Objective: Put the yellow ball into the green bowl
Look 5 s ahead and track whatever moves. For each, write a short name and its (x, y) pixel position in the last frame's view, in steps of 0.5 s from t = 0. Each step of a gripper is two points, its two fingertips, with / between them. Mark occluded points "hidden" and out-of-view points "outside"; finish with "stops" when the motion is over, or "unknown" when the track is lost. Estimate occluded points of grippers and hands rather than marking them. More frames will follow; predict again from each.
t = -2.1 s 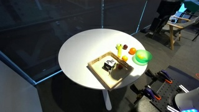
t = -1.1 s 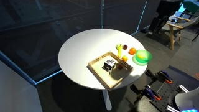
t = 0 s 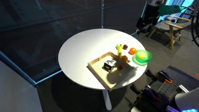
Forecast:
gripper: (148, 32)/(138, 35) (145, 34)/(134, 35) (142, 36)/(131, 37) (142, 36)/(131, 37) (141, 40)/(130, 41) (139, 45)/(129, 45) (138, 47)/(129, 50) (134, 47)/(127, 51) (131, 50)/(126, 54) (131, 52)/(125, 56) (132, 52)/(126, 56)

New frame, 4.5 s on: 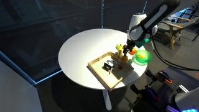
gripper: (131, 52)/(125, 56) (132, 52)/(126, 56) (132, 52)/(126, 56) (131, 53)/(126, 57) (131, 53)/(125, 57) (130, 53)/(125, 57) (130, 54)/(124, 57) (129, 54)/(124, 58) (129, 54)/(124, 58) (128, 55)/(124, 59) (128, 56)/(124, 58)

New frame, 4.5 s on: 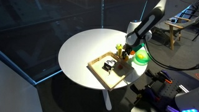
yellow ball: (126, 58) (126, 57) (126, 56) (127, 55) (129, 52) (133, 51) (139, 50) (145, 50) (146, 51) (146, 53) (145, 56)
gripper: (128, 55)/(124, 59) (128, 56)/(124, 58) (128, 55)/(124, 58) (129, 53)/(125, 55) (131, 50)/(127, 53) (135, 48)/(131, 50) (142, 48)/(138, 51) (147, 49)/(143, 51) (148, 49)/(144, 51) (148, 51)/(144, 54) (148, 52)/(144, 56)

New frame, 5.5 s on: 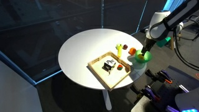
gripper: (148, 51)/(143, 56) (148, 50)/(142, 54) (146, 48)/(141, 52) (141, 47)/(135, 52) (136, 49)/(130, 53) (133, 50)/(127, 55) (133, 49)/(128, 55) (134, 45)/(129, 51) (138, 42)/(132, 48) (143, 43)/(136, 49) (143, 44)/(136, 50)

